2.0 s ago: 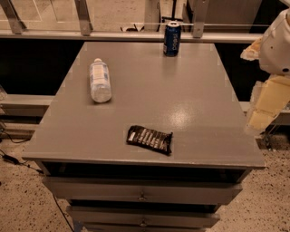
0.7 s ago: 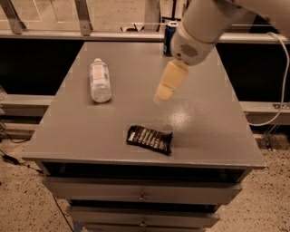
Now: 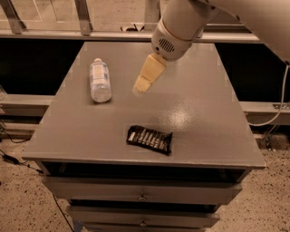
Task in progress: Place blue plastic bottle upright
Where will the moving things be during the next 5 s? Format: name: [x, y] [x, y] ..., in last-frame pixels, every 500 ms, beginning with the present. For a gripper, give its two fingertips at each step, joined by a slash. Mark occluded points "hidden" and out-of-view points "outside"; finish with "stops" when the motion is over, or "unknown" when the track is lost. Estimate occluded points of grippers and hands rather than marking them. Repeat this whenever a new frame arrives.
clear plastic water bottle: [100, 81] [100, 81] [100, 81] [100, 81] [100, 81] [100, 81] [100, 81] [100, 81] [102, 80] [104, 79] [106, 77]
robot gripper: [136, 93]/[159, 44] [103, 83]/[129, 42] [77, 75]/[111, 43] [74, 77]/[122, 55] [76, 79]/[127, 61] [76, 80]/[127, 62] [76, 81]/[126, 62] [76, 84]/[127, 64] [81, 83]/[124, 66] [88, 80]/[121, 68] [94, 77]/[117, 69]

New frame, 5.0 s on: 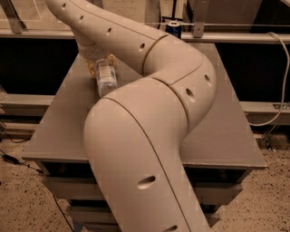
clear plastic water bottle: [106, 77] [113, 73] [120, 68] [124, 61] [123, 52] [120, 43] [112, 38] [113, 40] [115, 44] [119, 52] [121, 57]
robot gripper: [94, 77]/[117, 69] [99, 71]/[121, 62] [103, 65]/[126, 55] [105, 57]/[127, 46] [104, 45]/[122, 33] [99, 34]/[116, 22] [90, 26]/[108, 13] [91, 29]/[110, 15] [96, 37]/[116, 20] [100, 46]/[120, 29] [103, 52]/[122, 34]

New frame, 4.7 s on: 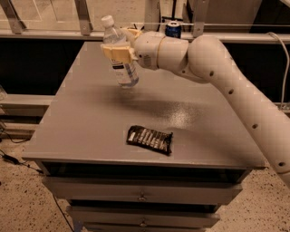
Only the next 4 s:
clear plastic water bottle: [121, 54] [122, 59] [123, 61] [124, 63] [125, 64] [125, 68] [124, 70] stops
robot gripper: [102, 49]/[121, 31] [104, 53]/[123, 35] [106, 56]/[125, 38] [107, 57]/[126, 39] [108, 58]/[127, 40] [108, 61]/[127, 43] [107, 64]/[127, 46] [103, 76]/[132, 45] [106, 84]/[147, 42]

